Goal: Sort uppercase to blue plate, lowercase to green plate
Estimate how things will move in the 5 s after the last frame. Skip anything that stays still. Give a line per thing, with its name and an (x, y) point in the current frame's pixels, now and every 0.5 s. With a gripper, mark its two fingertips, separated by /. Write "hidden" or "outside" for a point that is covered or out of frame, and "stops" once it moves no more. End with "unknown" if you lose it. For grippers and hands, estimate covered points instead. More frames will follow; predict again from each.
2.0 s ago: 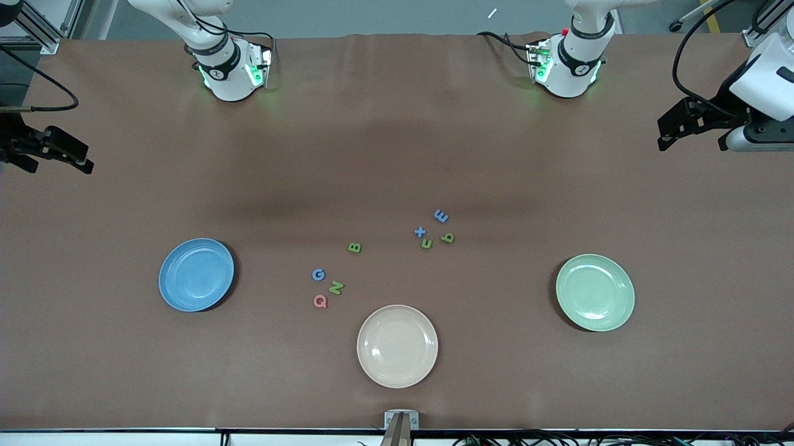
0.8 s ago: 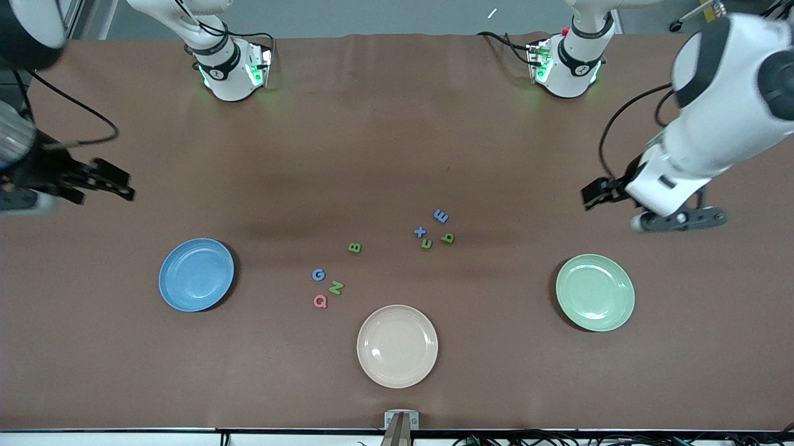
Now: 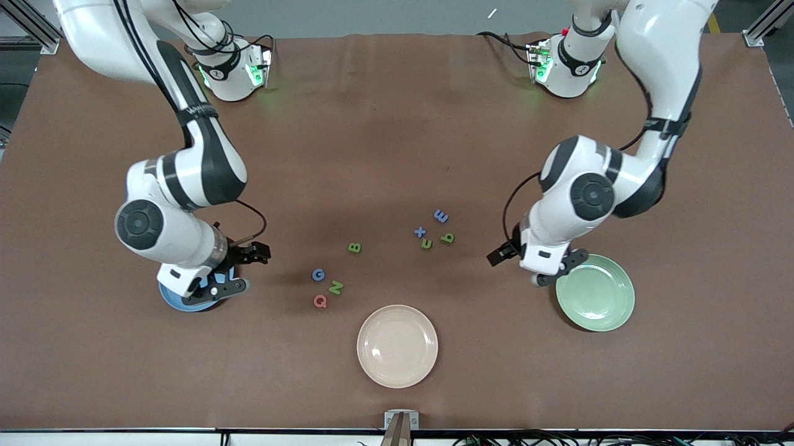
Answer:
green letter p: (448, 238) (448, 238) (448, 238) hidden hidden hidden hidden hidden hidden hidden (598, 278)
robot's left gripper: (494, 260)/(522, 243) (462, 264)/(479, 239) (451, 258)/(461, 234) (445, 249)/(454, 227) (446, 246)/(452, 230) (448, 244)/(451, 236) (482, 264)/(486, 256) (567, 281)/(574, 274) (600, 287)/(613, 278) (575, 286)/(604, 269) (523, 263)/(553, 245)
robot's right gripper: (228, 270)/(264, 260) (283, 281)/(316, 275) (295, 284)/(326, 278) (307, 281)/(330, 275) (308, 281)/(326, 277) (310, 282)/(322, 279) (269, 298)/(281, 295) (206, 300)/(219, 296) (180, 288)/(192, 283) (184, 286)/(207, 276) (226, 289)/(252, 281)

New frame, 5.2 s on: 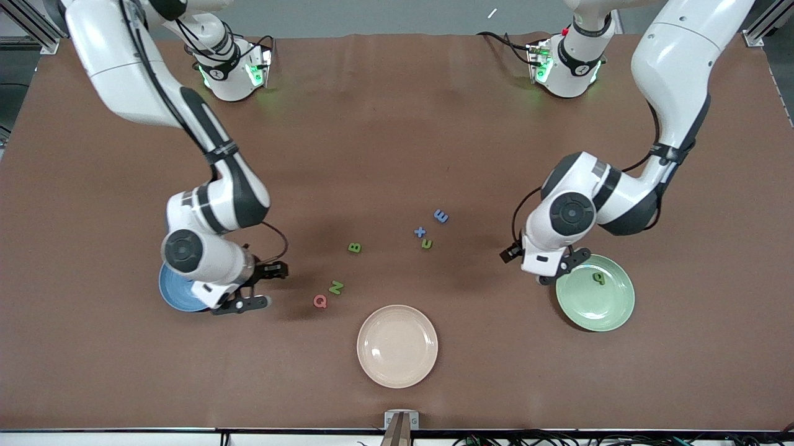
green letter B: (355, 248) hidden hidden (355, 248) (346, 252) (294, 268) (243, 284) (209, 294) (199, 297) stops
blue letter m: (440, 216) (440, 216) (440, 216) hidden hidden hidden hidden hidden hidden hidden (594, 289)
robot's left gripper: (509, 254)/(537, 236) (455, 232)/(476, 211) (440, 228)/(456, 207) (439, 223)/(452, 207) (439, 219)/(445, 212) (451, 227)/(457, 221) (495, 254)/(502, 248) (571, 277)/(580, 272) (598, 289)/(608, 283) (570, 294)/(594, 274) (487, 272)/(509, 248)
robot's right gripper: (256, 279)/(284, 275) (317, 249)/(346, 252) (339, 244)/(365, 252) (344, 240)/(368, 247) (350, 243)/(361, 246) (334, 259)/(345, 261) (245, 289)/(257, 289) (189, 290)/(201, 286) (186, 291)/(210, 284) (229, 295)/(255, 291) (275, 297)/(301, 297)

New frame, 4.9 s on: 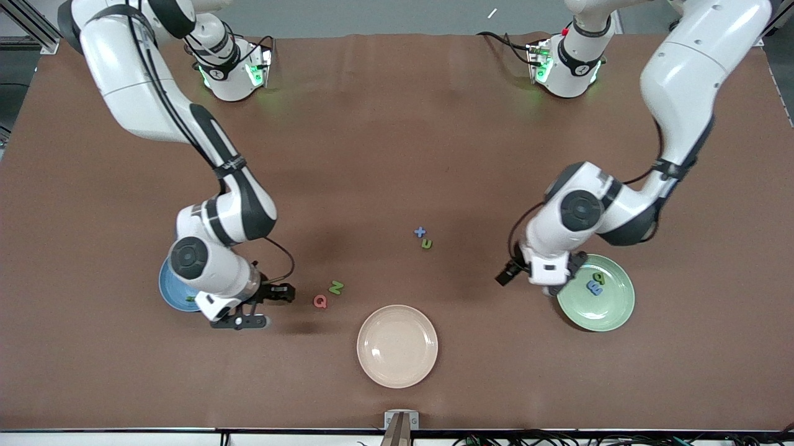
red letter Q: (320, 301) (320, 301) (320, 301) (310, 304) (292, 309) (274, 314) (224, 300) (212, 284) hidden hidden hidden
robot's left gripper: (504, 279)/(525, 255) (448, 254)/(464, 227) (428, 247)/(439, 222) (423, 252)/(431, 228) (424, 256)/(431, 235) (425, 254)/(428, 246) (475, 274)/(480, 266) (538, 282)/(545, 276) (586, 283)/(594, 277) (571, 285)/(596, 268) (505, 267)/(529, 248)
robot's right gripper: (262, 300)/(288, 299) (303, 294)/(329, 294) (308, 297)/(331, 297) (310, 298)/(326, 298) (312, 300)/(324, 300) (268, 309)/(281, 309) (212, 296)/(226, 294) (204, 279)/(216, 274) (200, 284)/(225, 274) (250, 288)/(276, 281) (307, 281)/(333, 284)

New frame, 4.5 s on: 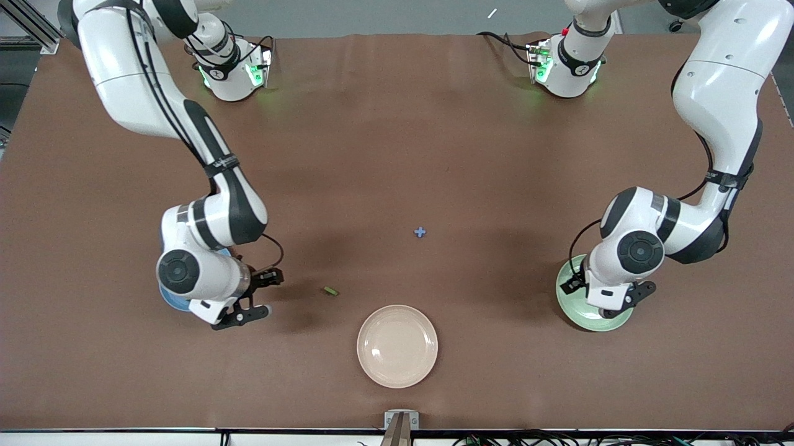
green letter N: (330, 291) (330, 291) (330, 291) hidden hidden hidden hidden hidden (195, 255) stops
robot's left gripper: (570, 285)/(595, 268) (503, 266)/(526, 247) (432, 233)/(451, 218) (416, 233)/(434, 220) (413, 236)/(429, 224) (413, 237)/(428, 225) (421, 239)/(428, 234) (446, 261)/(453, 255) (492, 274)/(501, 269) (559, 287)/(569, 283) (603, 285)/(613, 283)
robot's right gripper: (251, 288)/(278, 281) (308, 281)/(334, 284) (318, 286)/(344, 288) (321, 289)/(346, 284) (323, 295)/(340, 289) (321, 298)/(325, 297) (248, 300)/(252, 299) (193, 282)/(196, 280) (193, 266)/(207, 258) (179, 292)/(198, 282) (144, 306)/(175, 295)

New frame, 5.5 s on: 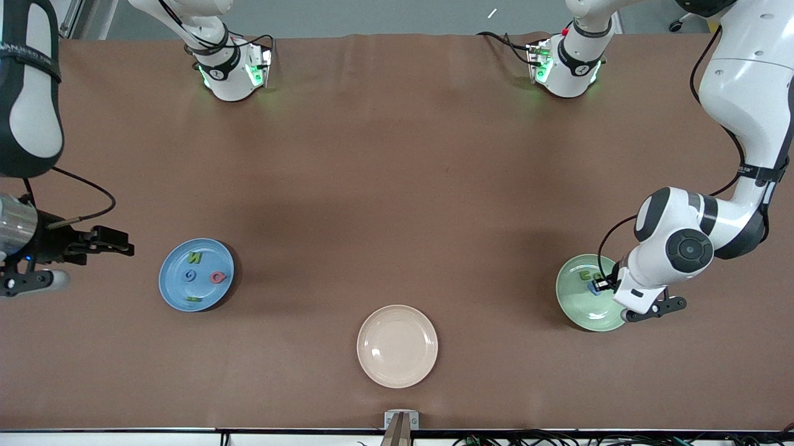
robot's left gripper: (604, 286)/(614, 283) (604, 291)/(624, 285) (601, 283)/(641, 275) (612, 261)/(659, 256) (635, 223)/(690, 219) (662, 196)/(718, 193) (688, 164)/(745, 163) (674, 146)/(730, 144) (672, 140)/(729, 139) (664, 139)/(719, 138) (665, 139)/(720, 138)
robot's right gripper: (89, 261)/(133, 252) (40, 220)/(92, 221) (60, 197)/(109, 198) (33, 191)/(87, 188) (28, 185)/(83, 181) (41, 167)/(93, 166) (36, 175)/(87, 177) (36, 175)/(88, 177) (37, 174)/(89, 176) stops

